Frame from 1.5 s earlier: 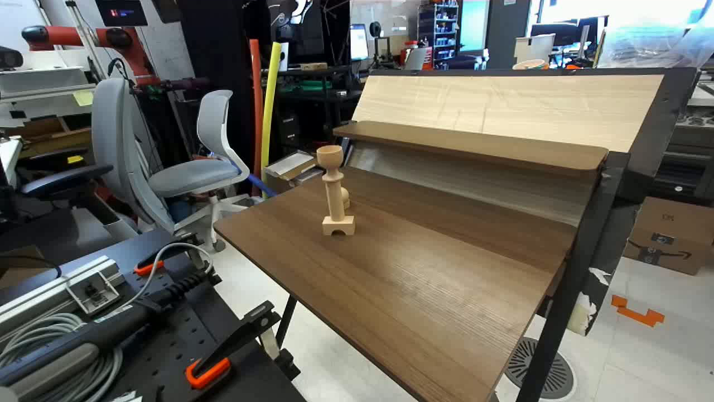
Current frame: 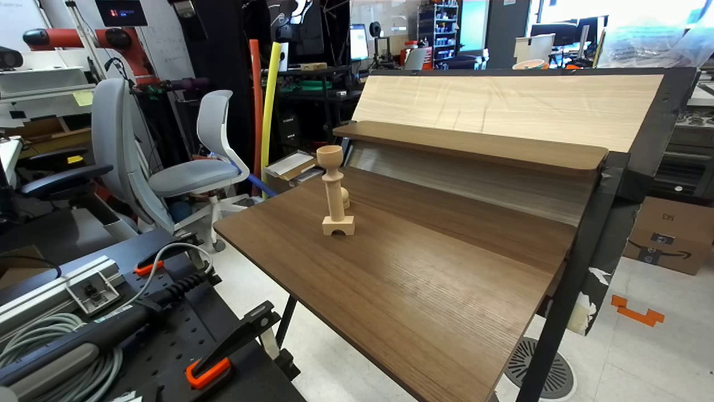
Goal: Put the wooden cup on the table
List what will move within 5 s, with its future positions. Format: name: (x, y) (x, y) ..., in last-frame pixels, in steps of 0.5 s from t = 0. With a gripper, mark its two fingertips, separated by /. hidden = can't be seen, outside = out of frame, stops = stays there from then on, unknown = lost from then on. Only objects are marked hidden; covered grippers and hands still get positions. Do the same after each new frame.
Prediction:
wooden cup: (330, 162) (330, 162) (330, 162) (330, 162) (330, 162) (330, 162) (330, 162) (329, 160) (323, 154) (308, 150) (290, 178)
gripper: (200, 38)/(200, 37) (254, 69)/(263, 56) (293, 103)/(312, 87) (313, 127)/(339, 110) (316, 143)/(345, 128) (311, 151)/(344, 138) (313, 160)/(347, 147) (323, 173)/(344, 166) (322, 161)/(339, 154) (305, 160)/(322, 153) (284, 187)/(301, 180)

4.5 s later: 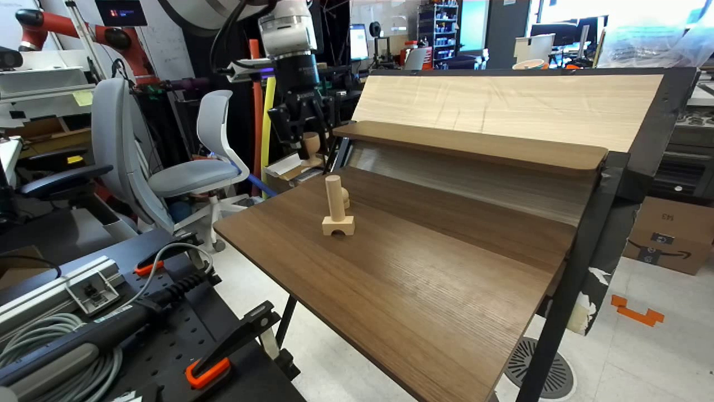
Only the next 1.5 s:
wooden cup: (310, 148) (290, 176) (289, 201) (291, 214)
gripper: (306, 159)/(323, 152) (284, 185)/(302, 178) (287, 218)/(303, 209) (287, 226)/(306, 215)

